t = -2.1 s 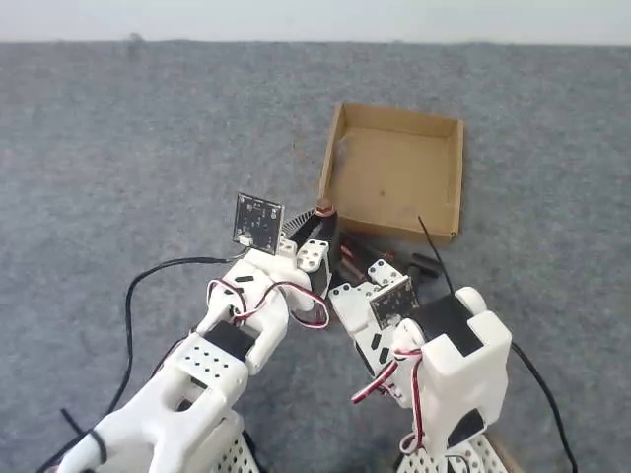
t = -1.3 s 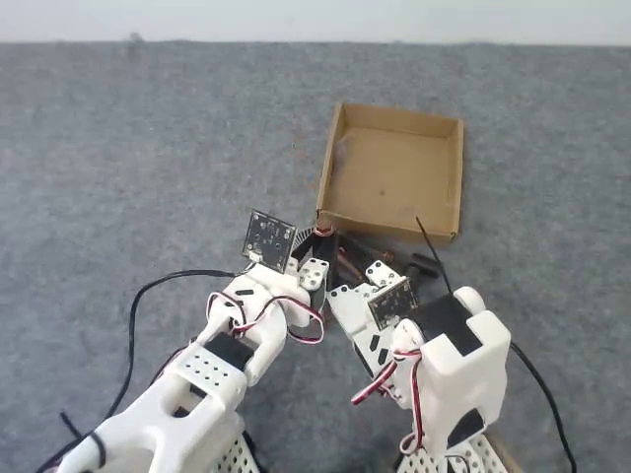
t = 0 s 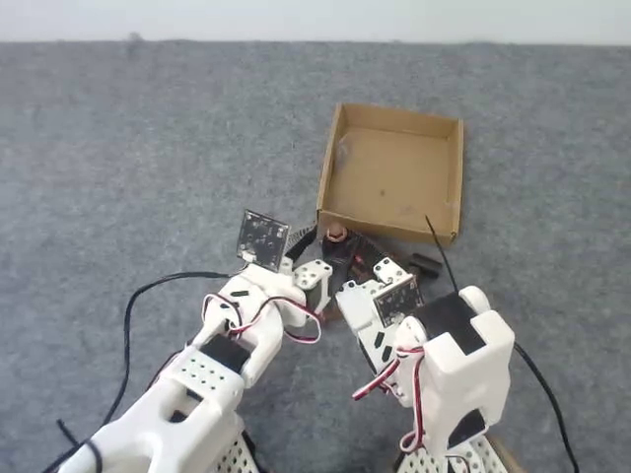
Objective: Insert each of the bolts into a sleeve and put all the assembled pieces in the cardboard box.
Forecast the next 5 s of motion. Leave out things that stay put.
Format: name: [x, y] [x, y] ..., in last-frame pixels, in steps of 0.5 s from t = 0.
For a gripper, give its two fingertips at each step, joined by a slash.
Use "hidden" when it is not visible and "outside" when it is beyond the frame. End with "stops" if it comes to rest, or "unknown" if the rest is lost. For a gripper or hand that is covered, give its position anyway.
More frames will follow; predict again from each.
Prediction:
copper bolt: [336, 245] [334, 247] [345, 241] [355, 235] [373, 224] [405, 197] [427, 164] [432, 178] [428, 185] [431, 183] [439, 187]
black sleeve: [336, 246] [334, 247] [345, 241] [355, 235] [373, 224] [405, 196] [426, 162] hidden [424, 172] [430, 178] [439, 186]
left gripper: [317, 223]/[357, 237] [313, 220]/[355, 236] [265, 239]/[291, 248] [218, 257]/[228, 259] [209, 261]/[215, 261] stops
right gripper: [327, 244]/[347, 235] [324, 245]/[344, 236] [334, 237]/[355, 227] [344, 228]/[367, 219] [361, 218]/[385, 209] [393, 190]/[416, 184] [414, 154]/[437, 151] [420, 165]/[441, 162] [417, 172]/[437, 170] [418, 173]/[443, 171] [420, 180]/[451, 177]

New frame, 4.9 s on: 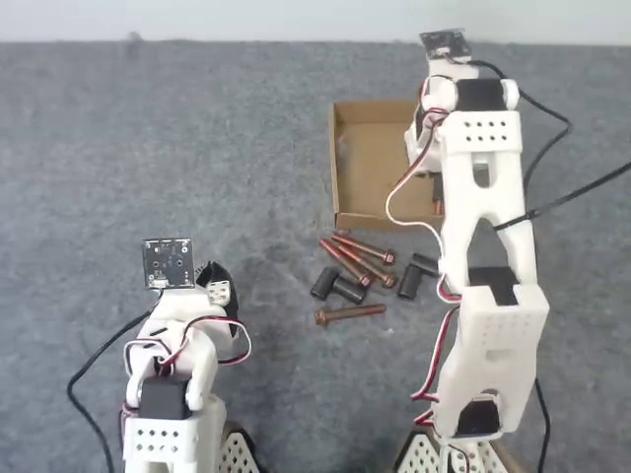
copper bolt: [349, 312] [349, 312] [349, 312] [349, 312] [349, 312] [349, 314] [351, 324] stops
left gripper: [209, 261]/[215, 261] [209, 261]/[215, 261] [209, 261]/[215, 261] [209, 261]/[215, 261] [209, 261]/[215, 261] [209, 261]/[215, 261] [209, 261]/[215, 261] [209, 261]/[215, 261] [208, 258]/[214, 258] [234, 257]/[244, 260] [277, 260]/[294, 267]
right gripper: [423, 177]/[454, 175] [403, 200]/[434, 194] [363, 253]/[390, 242] [350, 274]/[374, 259] [336, 295]/[358, 277] [340, 295]/[355, 279] [347, 289]/[363, 274] [406, 283]/[425, 276] [453, 280]/[472, 280] [466, 281]/[486, 282] [469, 282]/[489, 283]

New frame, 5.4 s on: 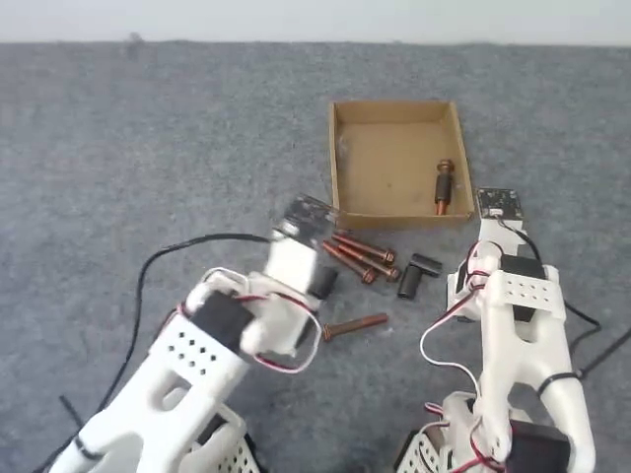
copper bolt: [352, 326] hidden hidden hidden [344, 328] [305, 299] [263, 268] [250, 267] [246, 263] [243, 257] [240, 250]
left gripper: [312, 262]/[334, 272] [323, 300]/[335, 324] [321, 311]/[331, 342] [329, 318]/[336, 343] [328, 322]/[329, 333] [282, 294]/[283, 305] [243, 263]/[245, 274] [223, 244]/[238, 259] [218, 242]/[237, 254] [217, 243]/[237, 249] [215, 244]/[237, 244]

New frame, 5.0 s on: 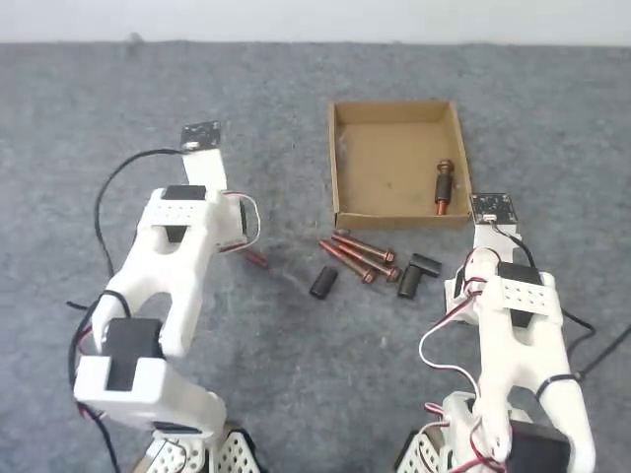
copper bolt: [240, 250] [245, 245] [249, 239] [252, 236] [252, 236] [252, 236] [249, 235] [248, 235] [248, 234] [246, 232] [241, 238]
left gripper: [215, 244]/[237, 244] [221, 241]/[244, 235] [228, 238]/[251, 225] [232, 234]/[257, 219] [234, 233]/[260, 218] [234, 230]/[255, 218] [236, 226]/[249, 219] [236, 226]/[247, 220] [236, 225]/[248, 220] [237, 222]/[248, 219] [233, 227]/[245, 226]
right gripper: [468, 287]/[488, 289] [468, 287]/[488, 289] [468, 287]/[487, 289] [467, 287]/[487, 289] [467, 287]/[487, 289] [467, 287]/[487, 289] [467, 287]/[487, 289] [467, 287]/[487, 289] [467, 287]/[487, 289] [467, 287]/[487, 289] [475, 256]/[494, 258]

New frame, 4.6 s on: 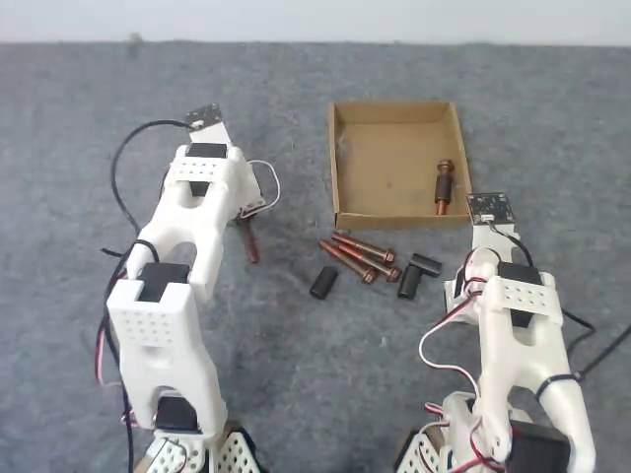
copper bolt: [246, 232] [239, 240] [235, 244] [233, 241] [231, 239] [230, 239] [230, 239] [232, 235] [237, 228] [236, 228] hidden
black sleeve: hidden hidden hidden hidden [311, 173] [315, 204] [307, 246] [310, 251] [309, 258] stops
left gripper: [237, 222]/[248, 219] [232, 229]/[244, 227] [229, 232]/[241, 231] [226, 229]/[238, 229] [224, 227]/[236, 226] [223, 228]/[235, 227] [223, 227]/[235, 226] [226, 223]/[237, 222] [230, 215]/[242, 214] [233, 202]/[245, 201] [242, 185]/[256, 184]
right gripper: [467, 287]/[487, 289] [477, 249]/[496, 250] [456, 218]/[476, 218] [390, 201]/[412, 195] [325, 183]/[347, 173] [303, 203]/[326, 194] [295, 245]/[317, 235] [298, 250]/[319, 240] [297, 257]/[319, 246] [296, 260]/[318, 250] [294, 260]/[316, 250]

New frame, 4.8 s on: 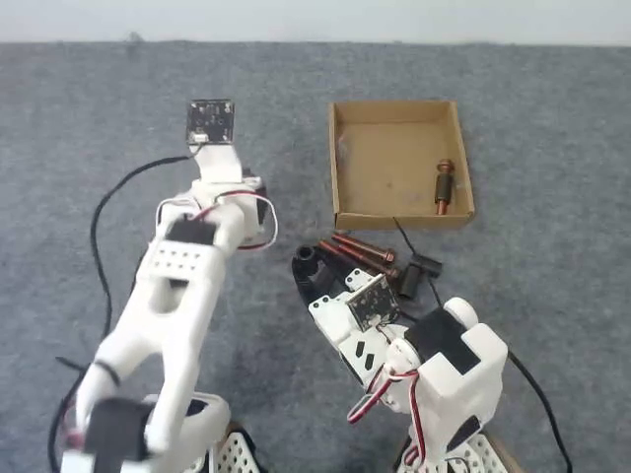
copper bolt: hidden hidden hidden [276, 203] [285, 219] [293, 234] [299, 246] [305, 248] [310, 250] [314, 253] [316, 252]
left gripper: [239, 183]/[251, 183] [248, 187]/[262, 186] [258, 190]/[273, 189] [267, 193]/[284, 192] [276, 209]/[292, 208] [283, 223]/[300, 223] [287, 234]/[305, 235] [289, 231]/[312, 233] [291, 228]/[318, 232] [281, 225]/[314, 229] [233, 234]/[264, 230]

